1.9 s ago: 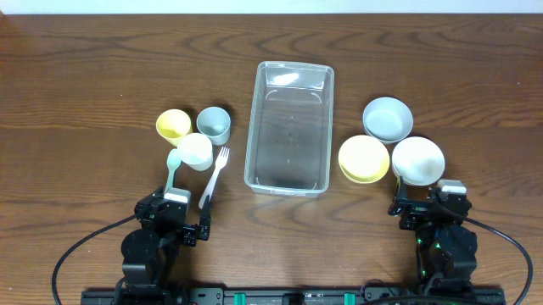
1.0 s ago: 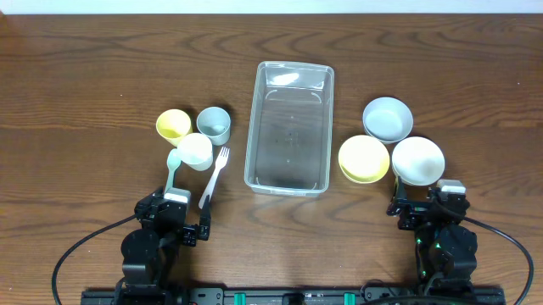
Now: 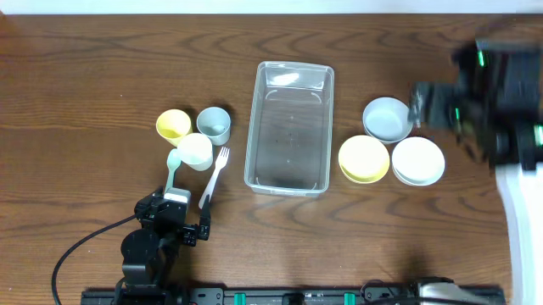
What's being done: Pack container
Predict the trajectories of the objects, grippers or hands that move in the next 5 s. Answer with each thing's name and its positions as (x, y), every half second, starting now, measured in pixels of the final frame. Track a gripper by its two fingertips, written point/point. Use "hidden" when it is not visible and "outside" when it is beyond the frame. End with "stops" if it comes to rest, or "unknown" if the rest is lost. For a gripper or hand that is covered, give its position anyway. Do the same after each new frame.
white bowl: (418, 161) (418, 161) (418, 161) (414, 148) (403, 116) (361, 83) (322, 86) (306, 97) (289, 109) stops
right gripper: (414, 119)/(424, 95) (417, 135)/(430, 122) (419, 151)/(436, 150) (421, 150)/(437, 155) (420, 124)/(430, 127) (382, 92)/(388, 94) (375, 80)/(383, 82) (402, 77)/(413, 79) (429, 75)/(443, 76) (419, 95)/(430, 97) (408, 114)/(418, 118)

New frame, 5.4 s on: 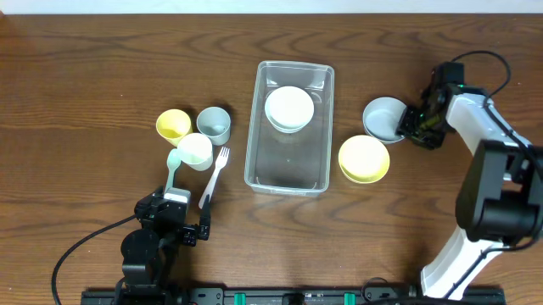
grey-blue bowl: (388, 119) (341, 91) (294, 63) (295, 83) (296, 103) stops
yellow bowl: (364, 159) (362, 163) (360, 167) (360, 167) (360, 167) (360, 167) (361, 167) (362, 168) (369, 90) (322, 92) (295, 98)
right gripper: (400, 130)/(408, 135) (355, 103)/(363, 105) (311, 75)/(317, 76) (310, 85)/(318, 86) (309, 95)/(319, 96) (328, 117)/(337, 119) (352, 143)/(360, 146) (376, 169)/(384, 172) (386, 97)/(392, 98) (338, 97)/(344, 99) (319, 89)/(329, 91)

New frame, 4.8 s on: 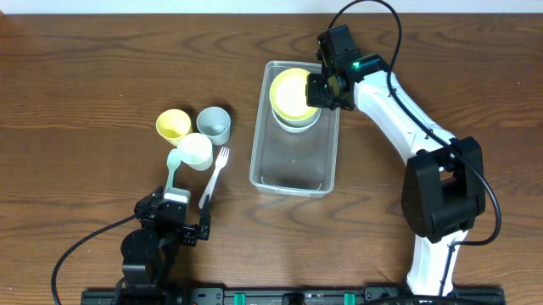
yellow bowl: (294, 94) (297, 105) stops
white cup: (195, 152) (195, 152) (195, 152) (195, 152) (195, 152) (195, 152) (195, 152) (195, 153) (195, 159) (218, 150) (263, 134)
left gripper: (160, 188)/(207, 197) (160, 188)/(207, 197) (160, 188)/(207, 197) (138, 182)/(191, 183) (125, 143)/(177, 141) (145, 135)/(181, 138) (167, 140)/(187, 148) (181, 144)/(189, 154) (182, 151)/(186, 155) (202, 144)/(206, 148) (248, 128)/(252, 133)
right gripper: (309, 97)/(316, 99) (335, 76)/(348, 79) (492, 94)/(507, 98) (501, 97)/(516, 101) stops

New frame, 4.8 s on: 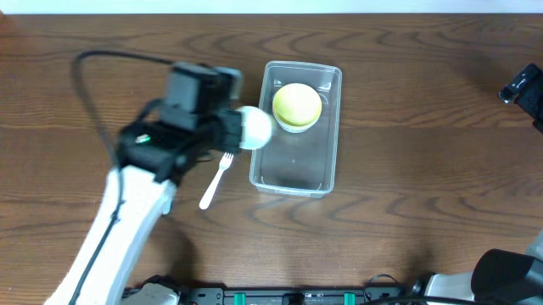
white cup: (251, 128) (281, 144) (278, 143) (276, 142) (276, 142) (276, 142) (276, 142) (276, 142) (276, 142) (279, 141) (282, 140)
yellow cup: hidden (174, 127) (174, 127) (174, 127) (174, 127) (175, 127) (187, 125) (234, 117) (265, 119) (274, 127) (282, 133)
left gripper: (233, 124)/(238, 128) (270, 136)/(274, 140) (266, 130)/(273, 138) (263, 102)/(273, 114) (197, 109)/(207, 120) (160, 116)/(168, 125) (174, 122)/(178, 125) (219, 113)/(224, 117) (251, 116)/(255, 119) (261, 123)/(265, 126) (264, 126)/(273, 133)

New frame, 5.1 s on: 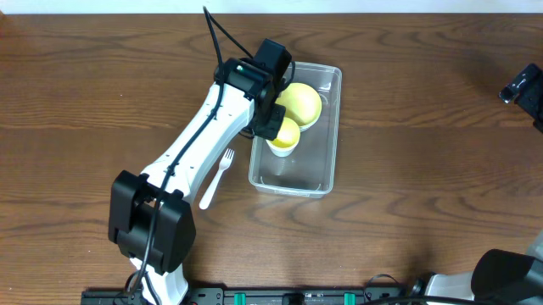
grey-blue cup: hidden (214, 125) (214, 125) (211, 114) (247, 109) (277, 123) (281, 132) stops
mint green spoon: hidden (170, 180) (170, 180) (170, 180) hidden hidden (170, 180) (170, 180) (170, 180) (171, 180) (178, 168)
left gripper: (263, 125)/(274, 135) (185, 85)/(197, 95) (193, 113)/(204, 119) (194, 107)/(200, 111) (231, 105)/(235, 109) (263, 119)/(267, 123) (248, 116)/(257, 124) (183, 127)/(199, 132) (162, 162)/(181, 164) (165, 175)/(182, 177) (175, 165)/(181, 165)

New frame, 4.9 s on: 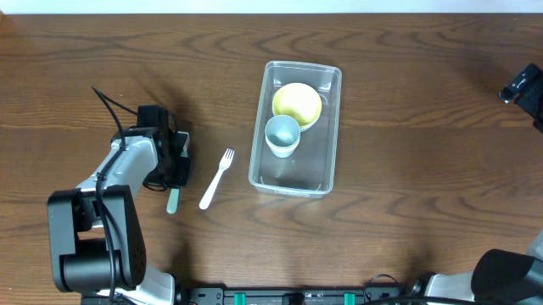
white cup: (282, 140) (282, 140) hidden hidden (294, 155) (295, 155) (299, 154) stops
yellow cup: (282, 136) (282, 136) hidden hidden (298, 158) stops
grey-blue cup: (282, 133) (282, 133) hidden hidden (301, 160) (297, 166) stops
mint green spoon: (177, 180) (182, 121) hidden hidden (291, 170) stops
white plastic fork: (216, 179) (216, 179) hidden hidden (216, 179) (216, 179) (216, 179) (216, 179) (212, 183) (214, 138) hidden
left gripper: (175, 175)/(180, 176) (178, 121)/(183, 122) (245, 148)/(247, 153) (271, 165)/(269, 173) (234, 165)/(229, 179) (212, 169)/(222, 178) (207, 170)/(222, 176) (213, 174)/(220, 177) (211, 177)/(216, 179) (222, 139)/(227, 141) (277, 145)/(280, 150)

